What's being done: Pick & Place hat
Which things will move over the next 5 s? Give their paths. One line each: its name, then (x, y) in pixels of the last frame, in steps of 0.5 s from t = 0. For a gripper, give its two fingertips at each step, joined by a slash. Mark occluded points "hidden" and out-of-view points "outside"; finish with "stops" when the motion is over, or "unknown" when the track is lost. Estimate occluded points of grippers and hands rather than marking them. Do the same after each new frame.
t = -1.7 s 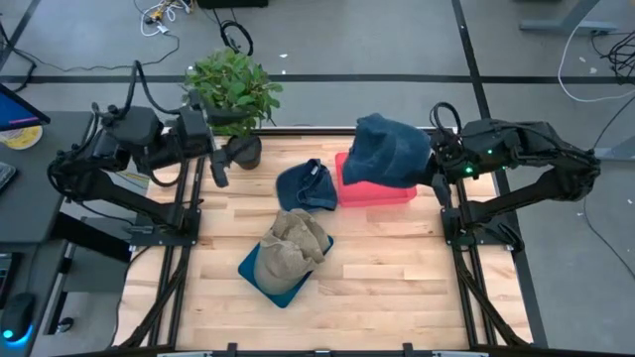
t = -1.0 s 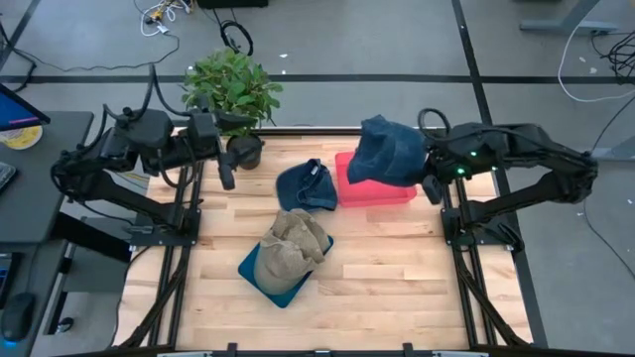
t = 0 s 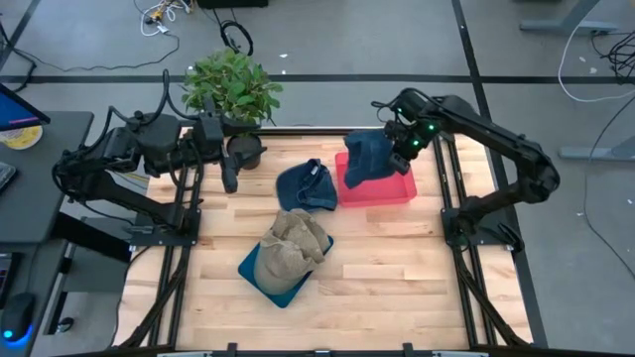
dark blue baseball cap: (371, 158) (373, 155) (376, 169) (370, 176) (366, 180) (363, 179) (360, 172) stops
robot's right gripper: (386, 168)/(386, 168) (389, 165)/(389, 164) (392, 177)/(392, 177) (383, 185)/(383, 185) (383, 186)/(383, 186) (379, 185)/(379, 185) (376, 181)/(376, 181) (370, 181)/(370, 180) (371, 180)/(371, 180) (370, 183)/(379, 178) (374, 174)/(389, 167)

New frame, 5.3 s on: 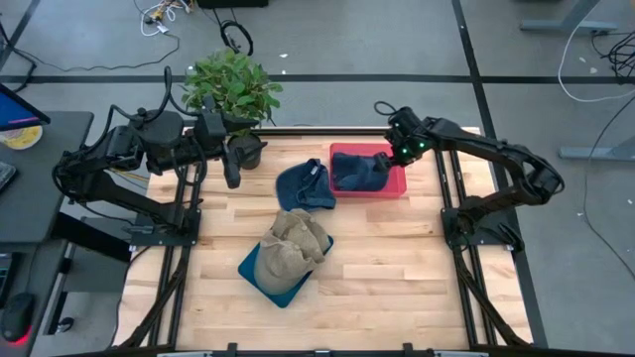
dark blue baseball cap: (306, 186) (306, 186) (306, 186) (306, 186) (306, 186) (306, 186) (306, 186) (307, 185) (307, 178) (305, 168) (311, 155)
robot's left gripper: (260, 123)/(267, 142) (258, 128)/(266, 147) (259, 158)/(266, 172) (267, 170)/(277, 178) (276, 169)/(287, 174) (280, 172)/(293, 180) (279, 176)/(290, 184) (282, 182)/(283, 183) (274, 178)/(274, 178) (266, 172)/(266, 173) (271, 158)/(271, 158)
robot's right gripper: (373, 170)/(389, 166) (355, 166)/(368, 164) (333, 177)/(341, 172) (349, 172)/(354, 165) (357, 180)/(360, 171) (357, 180)/(360, 170) (356, 178)/(360, 169) stops

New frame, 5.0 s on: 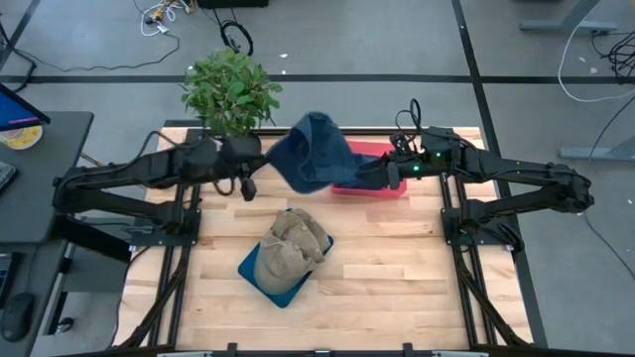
dark blue baseball cap: (311, 155) (296, 122) (301, 153) (311, 162) (317, 169) (309, 171) (301, 173) (301, 171) (307, 166) (311, 151) (344, 149)
robot's left gripper: (271, 158)/(271, 158) (263, 132)/(263, 133) (273, 141)/(273, 142) (291, 138)/(292, 139) (297, 147)/(297, 148) (297, 146)/(297, 147) (298, 147)/(298, 148) (300, 143)/(300, 151) (310, 128)/(312, 150) (304, 130)/(307, 149) (281, 134)/(284, 150)
robot's right gripper: (355, 175)/(359, 168) (361, 163)/(354, 161) (355, 147)/(334, 162) (342, 157)/(318, 177) (345, 153)/(321, 171) (335, 161)/(327, 167) (331, 166)/(331, 166) (334, 168)/(333, 168) (344, 159)/(343, 159) (360, 132)/(360, 132) (402, 117)/(402, 117)

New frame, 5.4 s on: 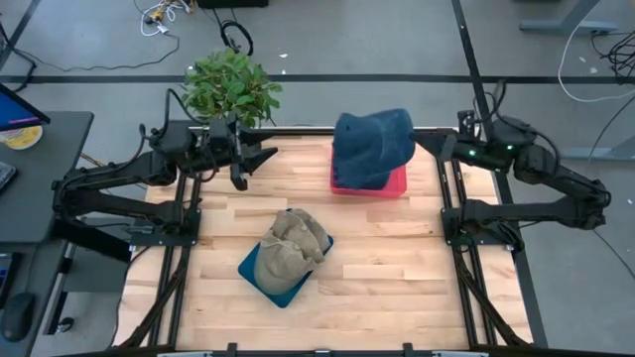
dark blue baseball cap: (371, 147) (385, 153) (367, 162) (366, 161) (369, 155) stops
robot's left gripper: (276, 133)/(278, 148) (276, 134)/(278, 149) (276, 134)/(278, 149) (277, 138)/(278, 153) (277, 138)/(278, 153) (277, 138)/(278, 153) (278, 142)/(279, 157) (278, 144)/(279, 160) (278, 146)/(279, 161) (279, 147)/(280, 163) (280, 151)/(281, 166)
robot's right gripper: (409, 134)/(409, 134) (413, 142)/(413, 142) (392, 151)/(392, 151) (391, 152)/(391, 152) (393, 150)/(394, 150) (392, 160)/(392, 160) (391, 167)/(391, 167) (394, 176)/(395, 176) (394, 177)/(397, 178) (389, 171)/(399, 175) (383, 156)/(389, 156)

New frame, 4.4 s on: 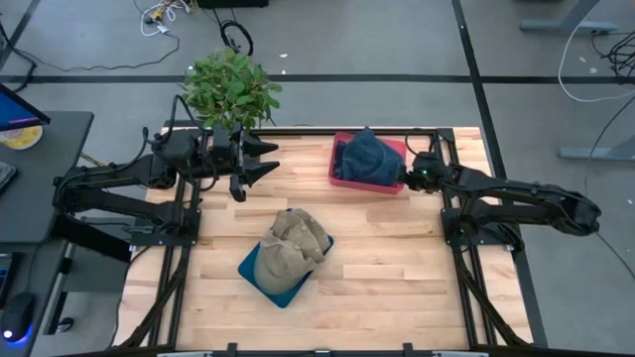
robot's left gripper: (279, 147)/(280, 163) (279, 149)/(281, 165) (281, 165)/(281, 167) (277, 176)/(277, 176) (257, 180)/(257, 180) (246, 185)/(246, 185) (236, 187)/(236, 187) (233, 183)/(233, 183) (244, 194)/(244, 194) (247, 199)/(247, 199) (247, 198)/(247, 198)
robot's right gripper: (389, 174)/(399, 178) (386, 155)/(394, 158) (381, 173)/(381, 173) (385, 190)/(385, 189) (387, 194)/(387, 194) (380, 196)/(380, 195) (377, 197)/(377, 196) (377, 197)/(377, 196) (380, 197)/(380, 197) (395, 199)/(395, 198) (404, 197)/(404, 197)

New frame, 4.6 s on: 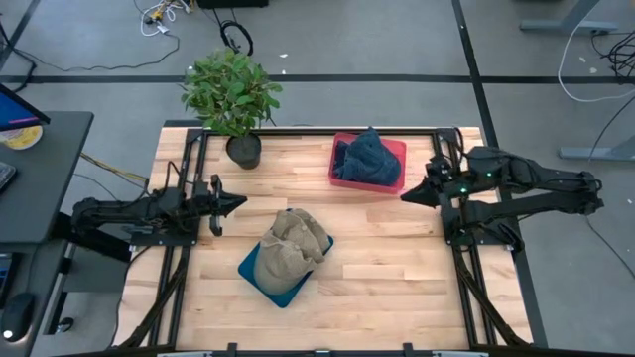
robot's right gripper: (400, 199)/(400, 199) (403, 197)/(403, 197) (418, 199)/(418, 199) (423, 203)/(423, 203) (419, 208)/(419, 208) (397, 214)/(397, 214) stops

